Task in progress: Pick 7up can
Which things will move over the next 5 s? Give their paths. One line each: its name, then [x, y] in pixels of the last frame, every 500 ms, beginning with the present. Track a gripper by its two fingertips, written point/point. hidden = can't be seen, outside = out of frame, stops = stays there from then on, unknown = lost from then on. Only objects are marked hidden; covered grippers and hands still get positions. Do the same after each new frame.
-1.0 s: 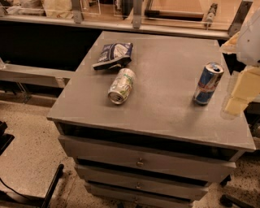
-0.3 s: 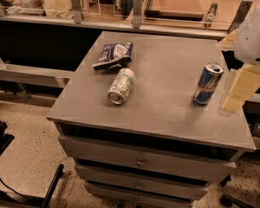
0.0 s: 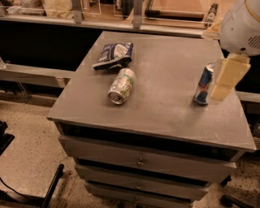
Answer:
silver and green 7up can: [122, 86] [122, 86] [122, 86] [122, 86] [122, 86] [122, 86] [122, 86] [120, 86] [116, 86] [116, 85] [116, 75]
robot gripper: [202, 37]/[213, 103] [166, 30]/[187, 91] [134, 36]/[160, 87] [121, 43]/[149, 89] [116, 50]/[145, 93] [111, 53]/[143, 93] [99, 65]/[141, 95] [98, 78]/[139, 96] [106, 84]/[132, 95] [107, 84]/[127, 93] [107, 74]/[127, 84]

